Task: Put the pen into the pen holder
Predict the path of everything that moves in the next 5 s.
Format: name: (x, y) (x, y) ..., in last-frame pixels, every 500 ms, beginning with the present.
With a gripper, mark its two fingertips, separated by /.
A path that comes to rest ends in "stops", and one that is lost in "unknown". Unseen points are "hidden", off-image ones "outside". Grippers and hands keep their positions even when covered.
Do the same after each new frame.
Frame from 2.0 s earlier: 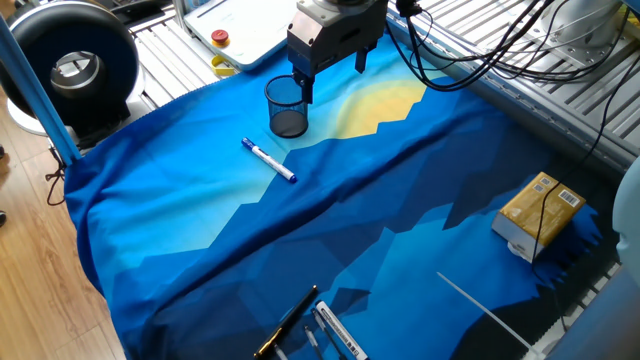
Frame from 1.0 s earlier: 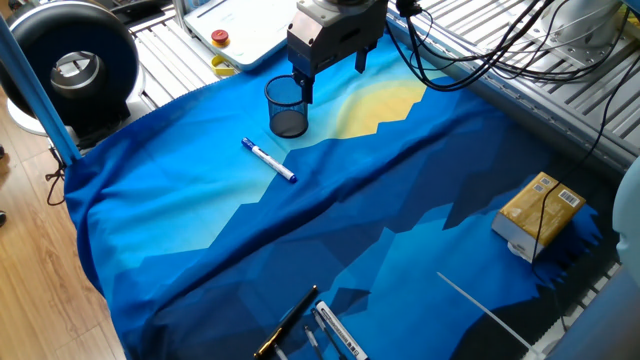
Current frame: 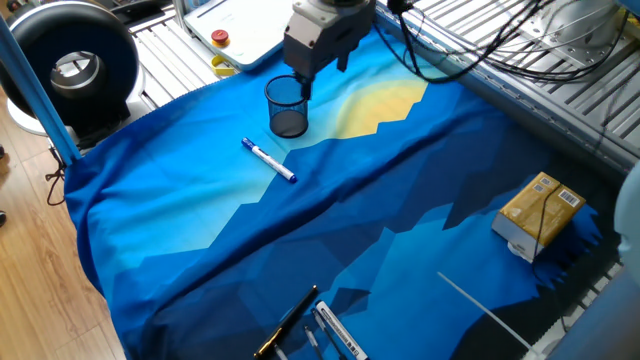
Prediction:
gripper: (311, 86)/(329, 74) (316, 71)/(331, 55) (293, 63)/(307, 48) (282, 81)/(297, 66) (278, 98)/(295, 83) (287, 106)/(303, 91) (280, 110)/(297, 97) (269, 112)/(288, 100) (262, 118)/(280, 107) (255, 128)/(273, 117) (258, 142)/(275, 129)

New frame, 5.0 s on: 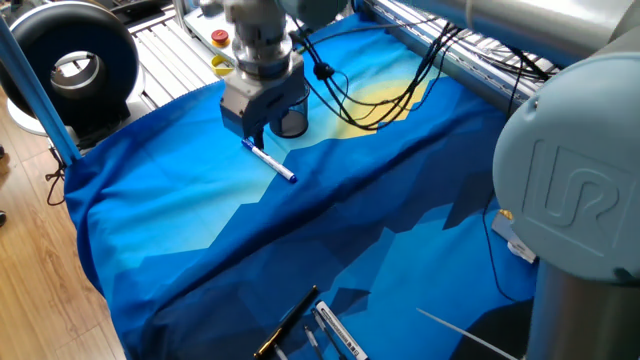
gripper: (258, 141)/(275, 129) (265, 155)/(281, 142) (269, 162)/(286, 150) (268, 169)/(285, 156) (271, 172)/(287, 160) (272, 175)/(288, 162) (272, 176)/(288, 164) (276, 173)/(284, 167) (279, 171)/(282, 169) (279, 171)/(281, 169) (281, 165)/(283, 163)

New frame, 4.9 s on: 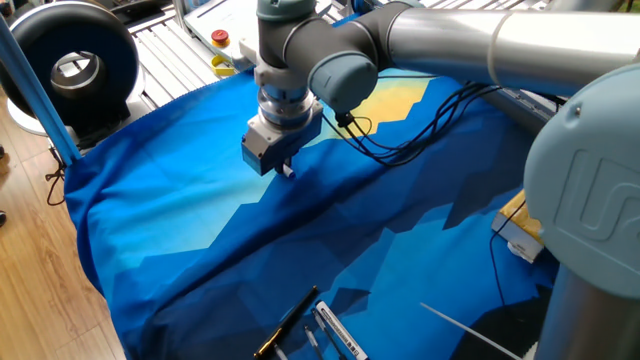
white marker pen with blue cap: (271, 155) (273, 144) (282, 134) (291, 123) (301, 111) (313, 101) (320, 102) stops
gripper: (280, 167)/(283, 165) (283, 156)/(285, 154) (293, 146)/(295, 144) (303, 135)/(306, 133) (313, 118)/(317, 116) (324, 108)/(327, 106) (332, 109)/(335, 107) (337, 112)/(340, 110) (336, 110)/(339, 109) stops

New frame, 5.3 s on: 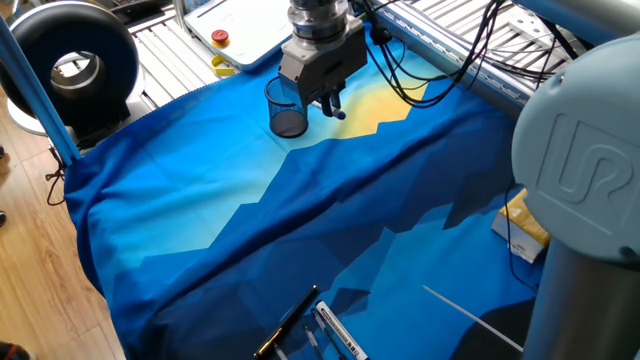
white marker pen with blue cap: (318, 103) (316, 100) (313, 98) (311, 96) (309, 94) (309, 93) (309, 95) (309, 99) (308, 95) stops
gripper: (331, 110)/(334, 108) (328, 107)/(331, 105) (317, 104)/(320, 102) (317, 103)/(320, 101) (322, 102)/(325, 101) (322, 95)/(325, 93) (322, 101)/(325, 99) (324, 104)/(326, 103) (321, 96)/(324, 94) stops

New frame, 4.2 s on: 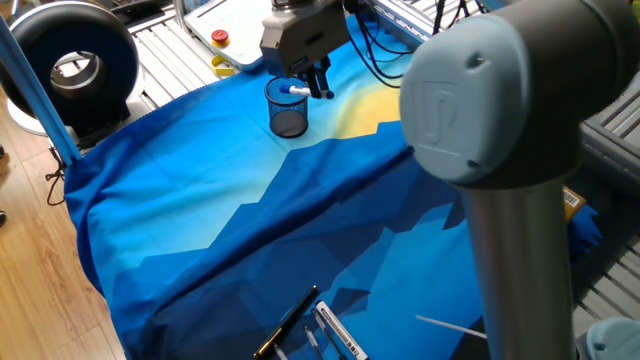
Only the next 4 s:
white marker pen with blue cap: (307, 92) (307, 93) (306, 93) (304, 95) (297, 98) (291, 101) stops
gripper: (321, 93)/(323, 92) (319, 92)/(321, 90) (319, 96)/(322, 94) (319, 94)/(322, 92) (312, 96)/(320, 90) (296, 102)/(320, 86) (294, 92)/(313, 80) (284, 74)/(302, 63) (270, 57)/(273, 56)

